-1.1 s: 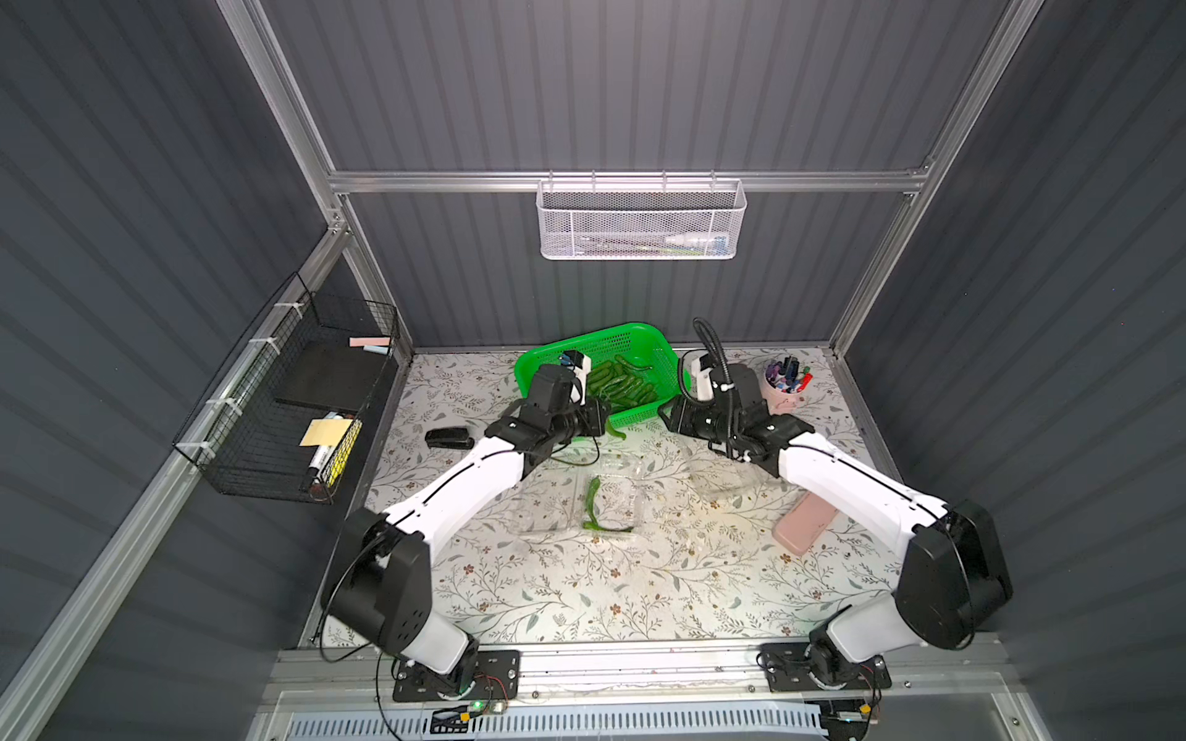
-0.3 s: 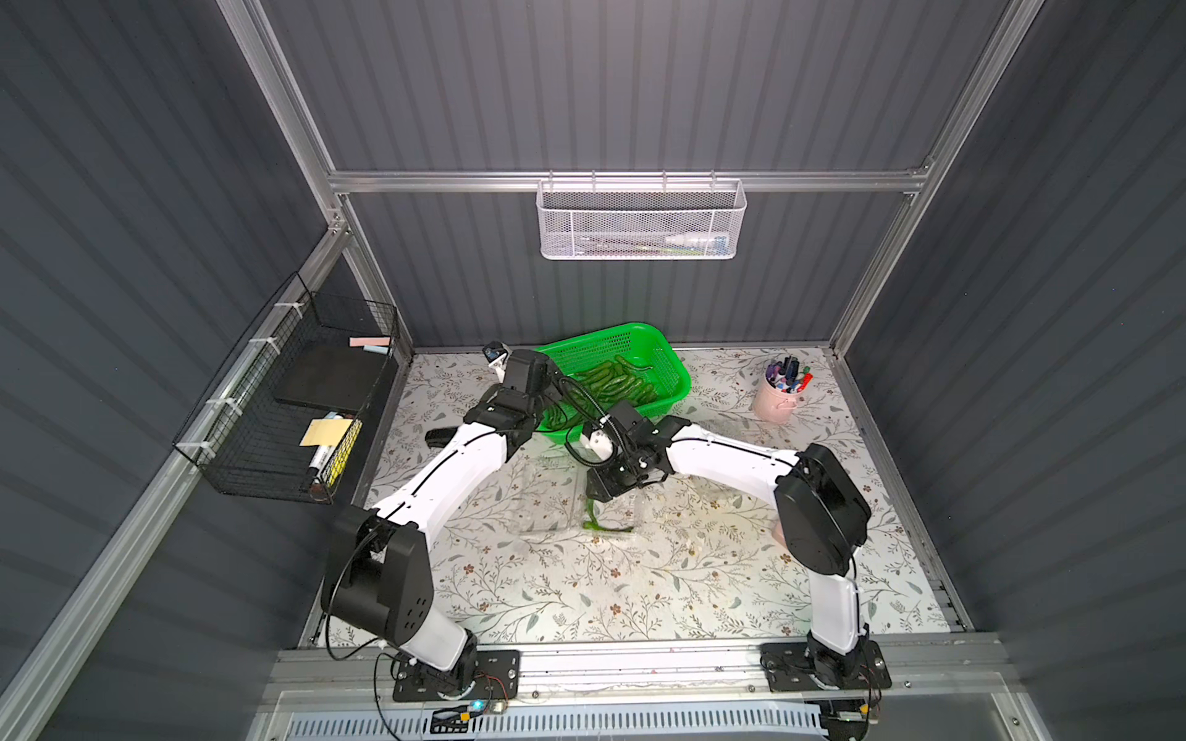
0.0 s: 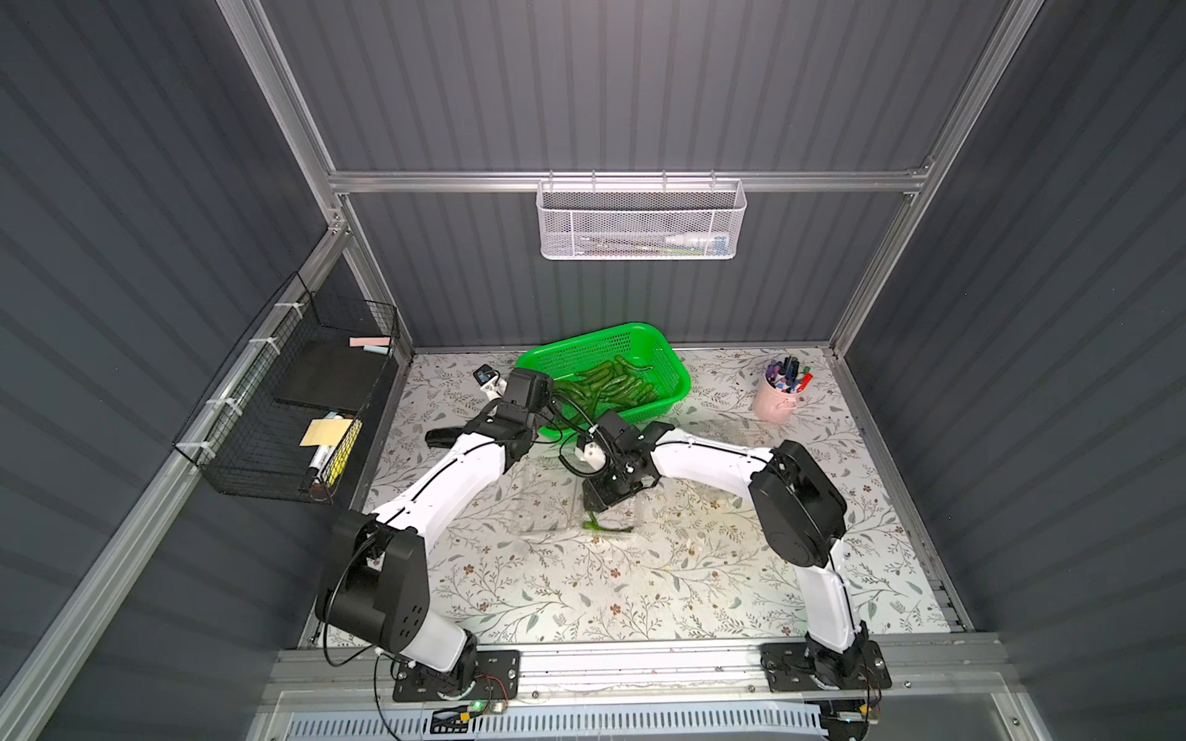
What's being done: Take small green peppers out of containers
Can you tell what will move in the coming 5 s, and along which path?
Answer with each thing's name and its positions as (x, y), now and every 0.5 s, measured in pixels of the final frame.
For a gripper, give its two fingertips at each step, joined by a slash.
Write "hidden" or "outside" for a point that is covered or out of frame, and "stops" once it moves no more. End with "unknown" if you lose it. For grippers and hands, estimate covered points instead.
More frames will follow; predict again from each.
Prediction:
small green pepper: (608, 528) (616, 520) (621, 515) (625, 502) (628, 493) (628, 493) (628, 493) (628, 493) hidden hidden hidden
clear plastic clamshell container: (593, 506) (595, 510) (597, 513) (599, 511) (600, 509) (600, 509) (600, 509) (601, 510) (602, 513) stops
robot's left gripper: (508, 424)/(544, 396) (506, 430)/(541, 402) (509, 431)/(544, 403) (511, 433)/(546, 405) (521, 431)/(556, 405) (555, 441)/(593, 421) (546, 447)/(582, 422) (539, 449)/(575, 423) (534, 448)/(569, 420) (526, 444)/(561, 415) (526, 445)/(561, 416)
robot's right gripper: (586, 507)/(603, 498) (590, 510)/(607, 498) (601, 503)/(616, 494) (605, 501)/(608, 500) (603, 375)/(615, 372) (626, 405)/(645, 404) (611, 493)/(630, 485) (614, 500)/(632, 490) (618, 498)/(634, 487) (618, 503)/(632, 493) (618, 485)/(621, 483)

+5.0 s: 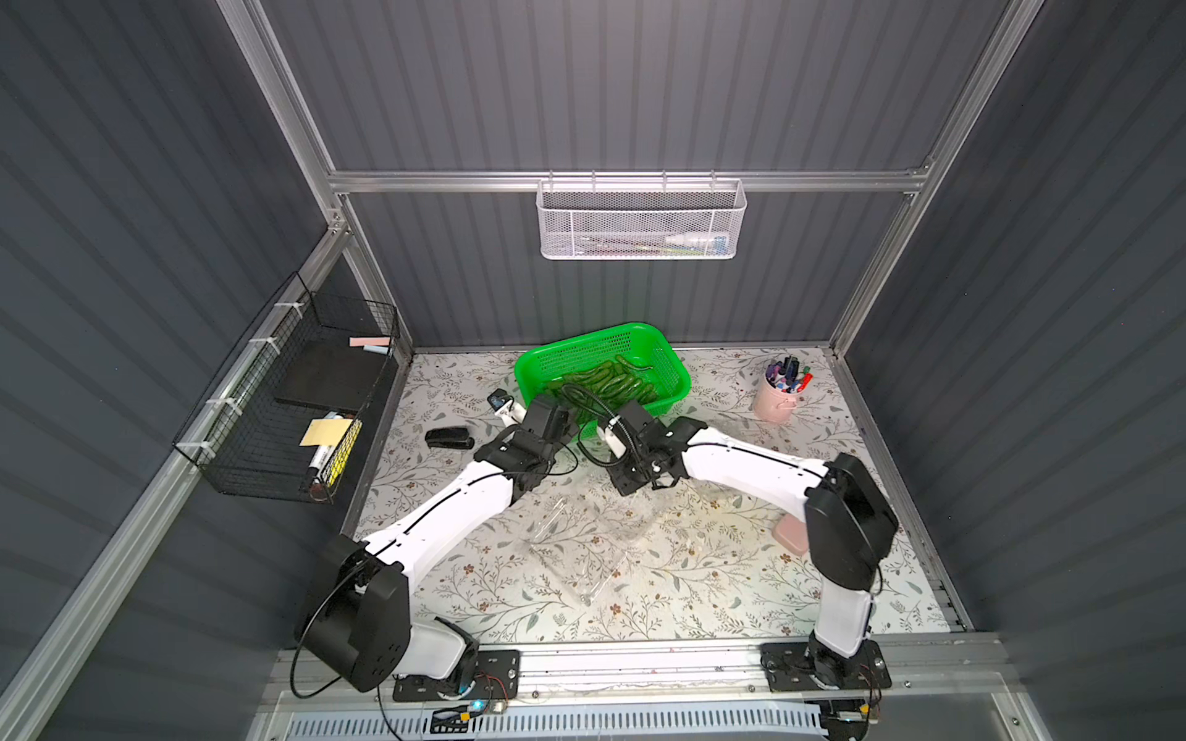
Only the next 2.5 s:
robot's left gripper: (526, 445)/(561, 416) (523, 449)/(558, 420) (456, 438)/(496, 410) (453, 440)/(493, 429) (443, 432)/(486, 421) (444, 428)/(488, 417)
robot's right gripper: (617, 479)/(621, 477) (619, 341)/(638, 342) (708, 412)/(753, 414) (769, 444)/(815, 450) stops

